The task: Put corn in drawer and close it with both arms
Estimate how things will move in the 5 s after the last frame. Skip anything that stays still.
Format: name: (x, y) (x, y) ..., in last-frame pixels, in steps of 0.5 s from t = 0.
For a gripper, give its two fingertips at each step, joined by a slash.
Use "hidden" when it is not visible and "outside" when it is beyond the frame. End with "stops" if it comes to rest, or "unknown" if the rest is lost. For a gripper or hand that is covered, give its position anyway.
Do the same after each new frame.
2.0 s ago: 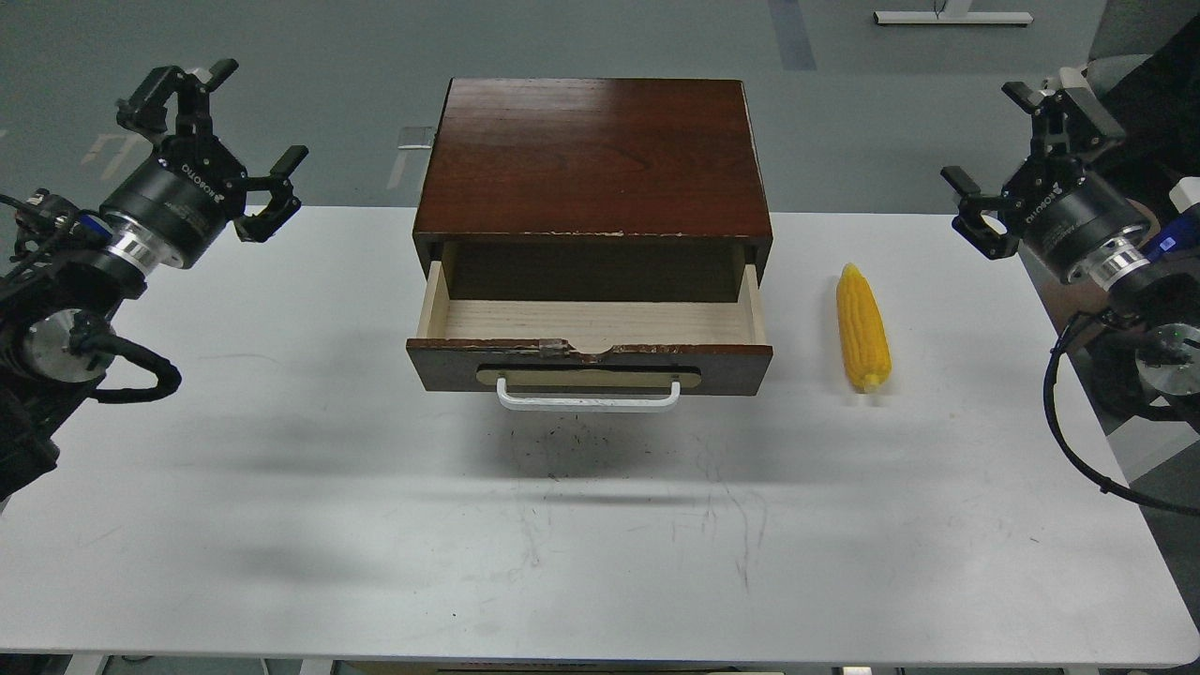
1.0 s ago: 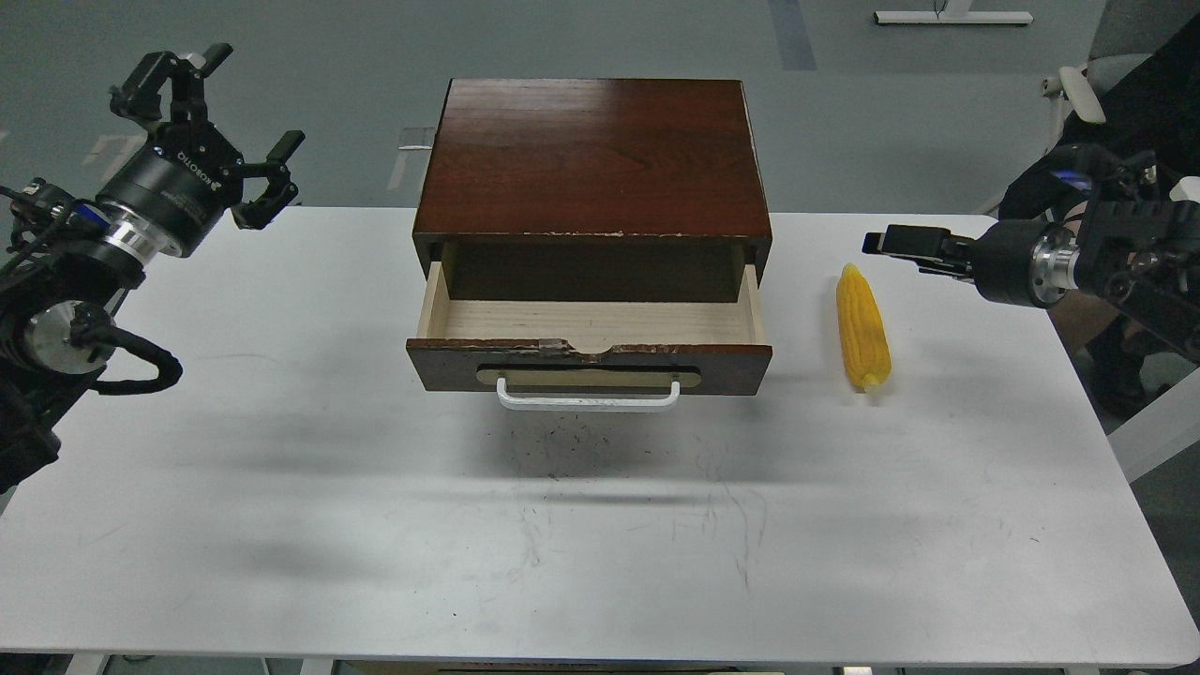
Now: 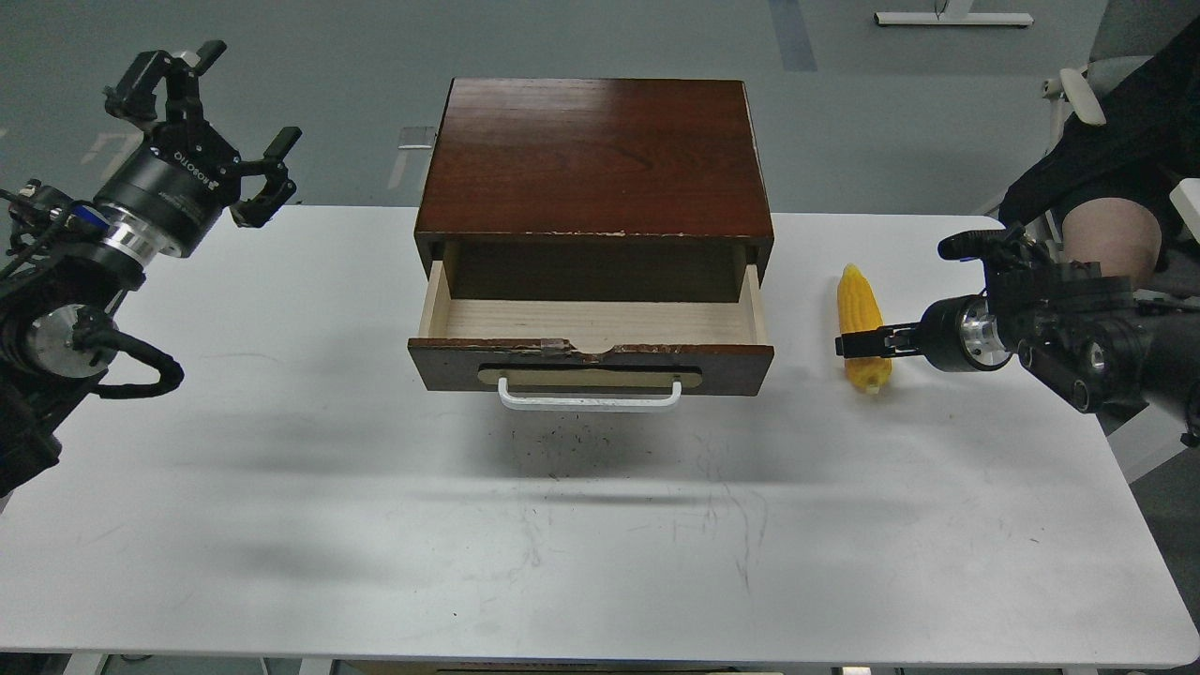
yellow corn cob: (863, 328) (863, 328) (820, 174) (681, 134) (573, 220) (559, 280) (568, 296) (584, 318) (594, 332) stops
robot's left gripper: (204, 39)/(281, 118) (202, 36)/(279, 115) (195, 31)/(273, 111) (190, 26)/(269, 107) (182, 16)/(263, 100) (171, 17)/(251, 102) (173, 19)/(252, 104) (176, 4)/(255, 91) outside/(270, 79) (418, 17)/(438, 101) (669, 319)/(667, 318)
robot's right gripper: (842, 348)/(901, 344) (854, 358)/(866, 357) (851, 251)/(851, 251) (698, 144)/(698, 144) (636, 258)/(636, 258) (618, 300)/(618, 291) (629, 334)/(628, 266) (583, 307)/(602, 222) (696, 19)/(737, 69) (979, 24)/(938, 106) (963, 78)/(928, 154)

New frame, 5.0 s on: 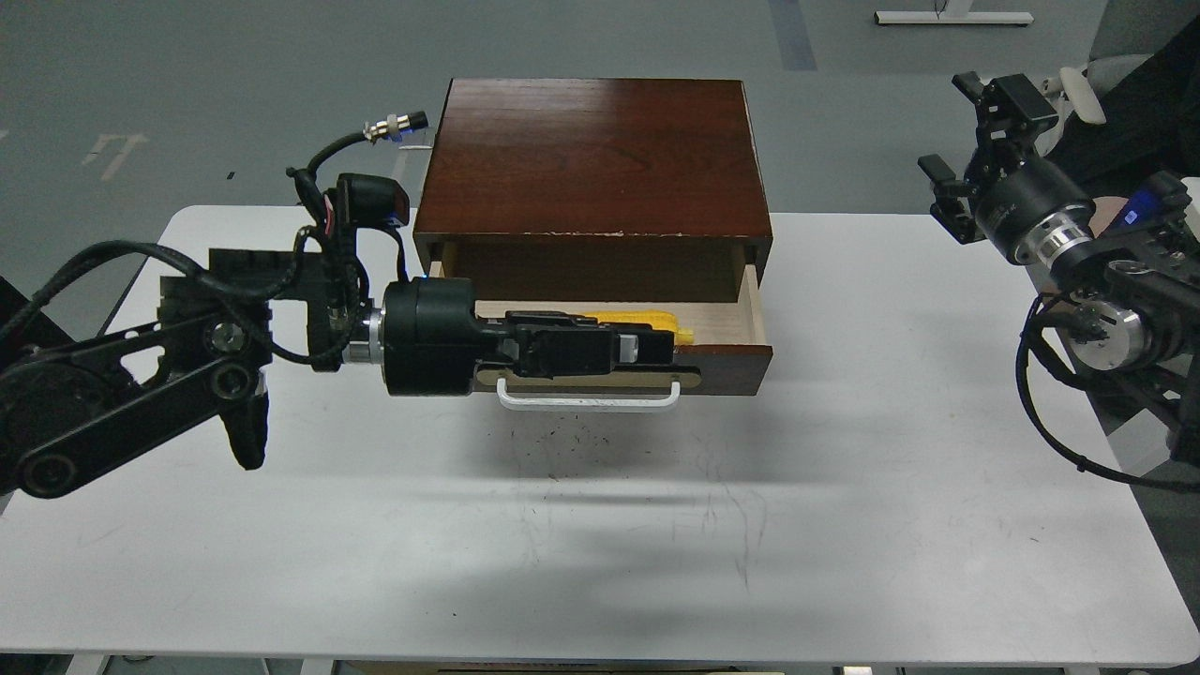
yellow corn cob: (594, 332) (594, 332) (594, 332) (594, 332) (594, 326) (593, 310) (593, 287) (593, 272) (593, 266) hidden hidden
wooden drawer with white handle: (591, 334) (591, 334) (591, 334) (591, 334) (591, 329) (587, 313) (589, 295) (591, 280) (591, 272) stops
robot's left gripper: (669, 323)/(667, 322) (627, 421)/(627, 421) (586, 430)/(586, 430) (583, 421)/(583, 421) (579, 410)/(579, 410) (564, 379)/(564, 379) (548, 358)/(548, 358) (539, 336)/(539, 336) (533, 322)/(533, 322) (515, 309)/(515, 309) (502, 306)/(502, 306)
robot's right gripper: (963, 78)/(927, 154) (969, 96)/(936, 170) (968, 113)/(936, 186) (971, 115)/(938, 188) (970, 124)/(938, 196) (969, 133)/(937, 204) stops

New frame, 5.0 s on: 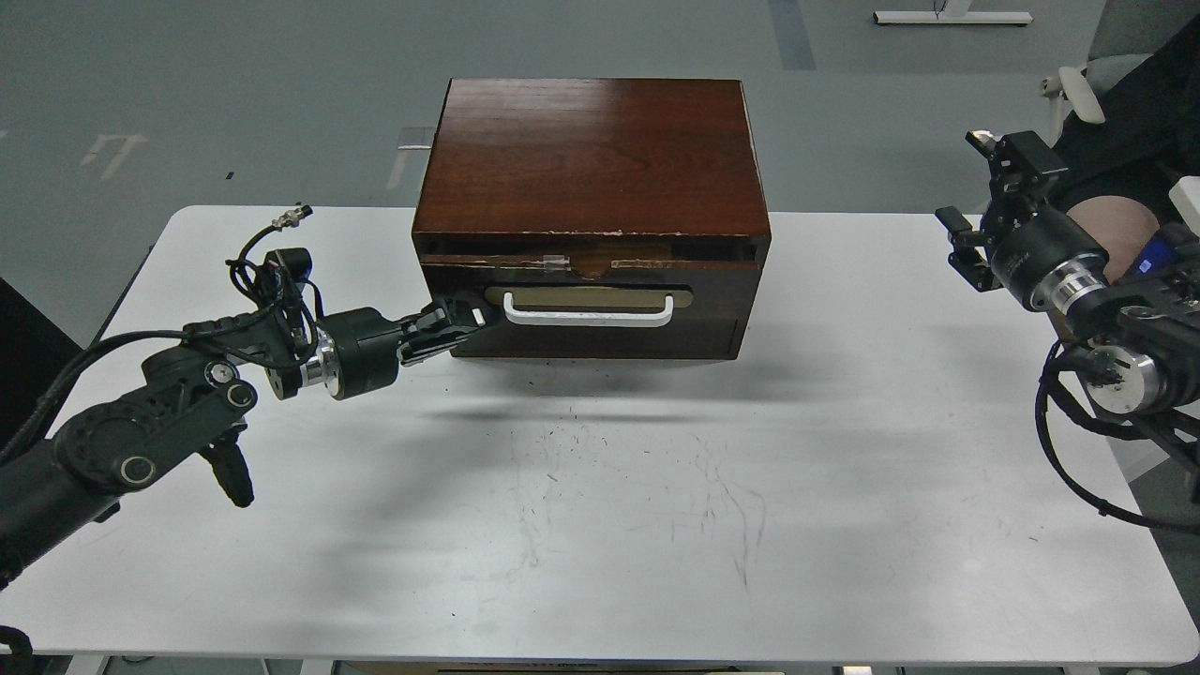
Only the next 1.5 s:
robot's left gripper: (500, 304)/(500, 304) (515, 310)/(513, 312) (437, 204)/(449, 268) (232, 89)/(308, 170)
robot's right gripper: (975, 136)/(944, 207) (974, 137)/(943, 208) (973, 127)/(939, 199) (1008, 81)/(960, 157)

